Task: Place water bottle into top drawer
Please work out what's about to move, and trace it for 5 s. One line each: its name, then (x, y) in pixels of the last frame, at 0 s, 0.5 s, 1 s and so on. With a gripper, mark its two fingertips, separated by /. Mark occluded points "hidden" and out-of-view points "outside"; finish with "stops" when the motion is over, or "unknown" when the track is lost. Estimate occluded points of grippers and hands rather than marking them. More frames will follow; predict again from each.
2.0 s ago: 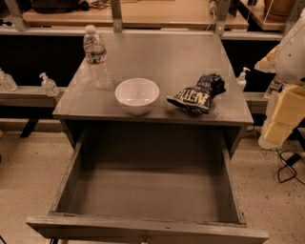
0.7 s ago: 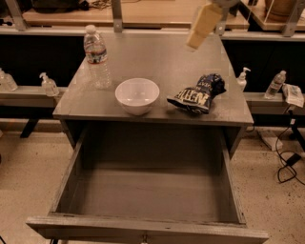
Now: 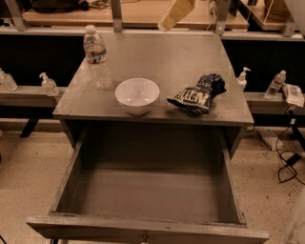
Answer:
robot gripper: (162, 29)/(182, 0) (151, 35)/(175, 0) (141, 41)/(168, 0) (126, 62)/(156, 18) (117, 67)/(146, 23) (113, 65)/(144, 22) (110, 63)/(143, 21) (90, 62)/(119, 21) (82, 60)/(112, 21) (81, 56)/(104, 25) (83, 48)/(96, 30)

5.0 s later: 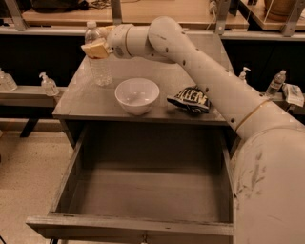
clear plastic water bottle: (98, 54) (95, 50) (90, 41) (87, 41) (79, 47) (77, 63) (87, 94) (94, 105) (117, 137) (134, 160) (138, 161)
robot gripper: (83, 48)/(96, 30) (80, 43)/(94, 26) (74, 35)/(89, 16) (71, 36)/(86, 16) (61, 41)/(78, 19) (57, 56)/(76, 32) (66, 88)/(85, 62) (75, 100)/(91, 74) (101, 137)/(111, 109) (119, 162)/(127, 134) (124, 163)/(132, 136)

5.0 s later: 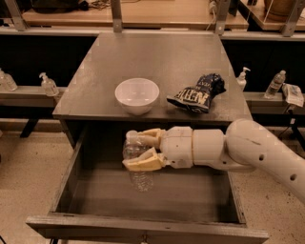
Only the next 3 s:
clear plastic water bottle: (138, 161) (145, 166) (146, 168) (148, 172) (150, 174) (148, 176) (150, 174)
robot gripper: (124, 163)/(132, 136) (133, 169)/(139, 143) (135, 171)/(141, 145) (137, 175)/(145, 148) (139, 181)/(149, 145) (144, 198)/(160, 136) (149, 196)/(166, 134)

